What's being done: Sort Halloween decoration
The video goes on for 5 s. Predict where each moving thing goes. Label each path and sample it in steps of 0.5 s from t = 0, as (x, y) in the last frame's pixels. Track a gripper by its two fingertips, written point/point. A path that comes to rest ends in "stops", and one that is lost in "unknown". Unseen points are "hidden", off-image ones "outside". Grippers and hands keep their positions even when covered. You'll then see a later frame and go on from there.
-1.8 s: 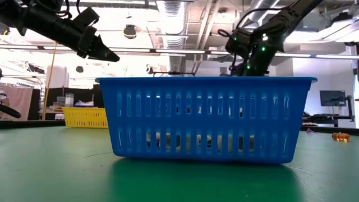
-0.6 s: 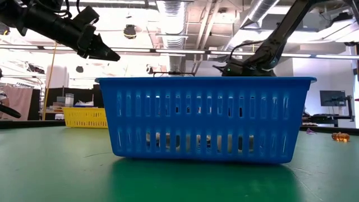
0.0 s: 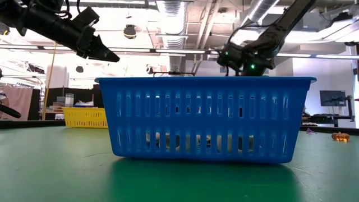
robot's left gripper: (118, 60)/(120, 59) (118, 58)/(120, 58) (118, 54)/(120, 53) (114, 52)/(115, 51) (113, 52)/(115, 51) (113, 52)/(115, 50) (114, 52)/(115, 50) (113, 52)/(115, 50) (113, 55)/(114, 53) stops
robot's right gripper: (230, 119)/(230, 119) (168, 82)/(169, 83) (109, 88)/(110, 88) (105, 88)/(111, 92) (164, 56)/(169, 63) (256, 70)/(259, 72) (298, 111)/(305, 110) (297, 116)/(305, 114) (315, 115)/(325, 113) (336, 135)/(347, 133) (338, 142)/(347, 141)

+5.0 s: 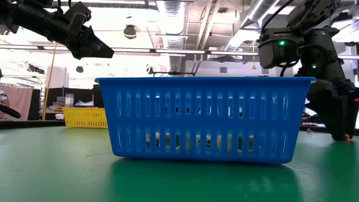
translucent orange pumpkin ornament: (342, 137) (325, 128) hidden hidden hidden hidden hidden hidden hidden hidden hidden
robot's left gripper: (113, 55)/(114, 53) (113, 55)/(114, 52) (113, 55)/(114, 52) (114, 54)/(114, 50) (148, 65)/(142, 62) (172, 124)/(166, 123) (161, 140)/(156, 141) (153, 140)/(150, 140) (181, 32)/(174, 25) (198, 23)/(187, 6) (193, 89)/(196, 85)
robot's right gripper: (338, 142)/(348, 141) (333, 136)/(339, 136) outside outside (307, 42)/(304, 49) (272, 54)/(271, 55) (271, 55)/(270, 56) (272, 55)/(270, 56) (268, 57)/(267, 58) (266, 56)/(265, 57) (263, 59)/(262, 60)

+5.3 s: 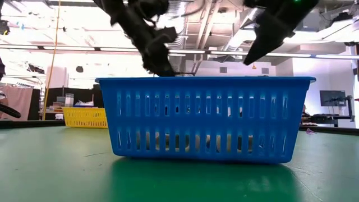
robot's left gripper: (173, 83)/(176, 81) (131, 42)/(132, 35) (119, 24)/(116, 16) (119, 24)/(115, 17) (119, 23)/(115, 16) (119, 24)/(115, 16) stops
robot's right gripper: (246, 63)/(248, 61) (209, 89)/(213, 90) (195, 117)/(202, 118) (193, 120)/(201, 122) (195, 126)/(203, 127) (194, 127)/(202, 128) (195, 127)/(200, 128) (187, 125)/(192, 126) (176, 88)/(180, 93) (298, 44)/(298, 52) outside

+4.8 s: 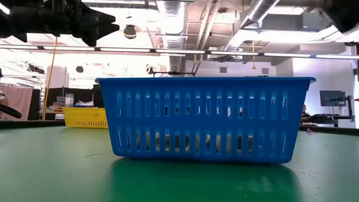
small purple decoration: (311, 131) (311, 131) (311, 131) (311, 131) (307, 130) (301, 128) hidden hidden hidden hidden hidden
robot's left gripper: (119, 26)/(115, 19) (119, 27)/(115, 19) (119, 28)/(116, 20) (119, 28)/(116, 20) (119, 30)/(116, 22) (119, 30)/(115, 22) (119, 30)/(116, 22) (119, 30)/(115, 22) (117, 35)/(114, 29) (114, 32)/(111, 26) (109, 31)/(100, 22)
robot's right gripper: outside outside (304, 87)/(312, 88) (300, 119)/(311, 118) (306, 135)/(313, 133) (303, 127)/(303, 127) (246, 100)/(246, 100) (140, 83)/(140, 83) (107, 94)/(108, 95) (110, 89)/(115, 95) (169, 44)/(170, 52)

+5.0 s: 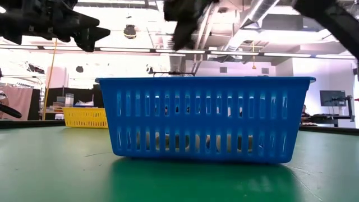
robot's left gripper: (109, 31)/(100, 22) (94, 37)/(76, 16) (158, 69)/(153, 66) (203, 111)/(204, 111) (193, 113)/(192, 112) (125, 105)/(125, 100) outside outside outside outside (132, 6)/(132, 6)
robot's right gripper: (169, 44)/(170, 52) outside (278, 22)/(266, 32) (281, 26)/(269, 35) (283, 37)/(271, 45) (282, 40)/(271, 47) (284, 52)/(273, 58) (258, 52)/(252, 57) (256, 53)/(250, 58) (256, 53)/(250, 58) (249, 49)/(245, 54)

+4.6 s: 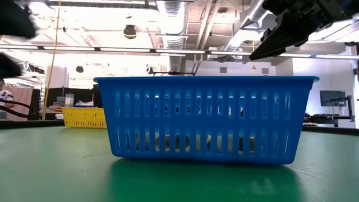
robot's left gripper: outside (151, 12)/(151, 12) (203, 62)/(197, 51) (33, 72)/(2, 55) outside outside outside (45, 71)/(43, 71) (1, 81)/outside outside outside
robot's right gripper: (255, 53)/(250, 58) (249, 49)/(245, 54) (253, 55)/(249, 59) (252, 53)/(247, 58) (248, 47)/(244, 52) (248, 46)/(244, 52) (248, 46)/(243, 52) (246, 43)/(241, 48) (247, 45)/(243, 51) stops

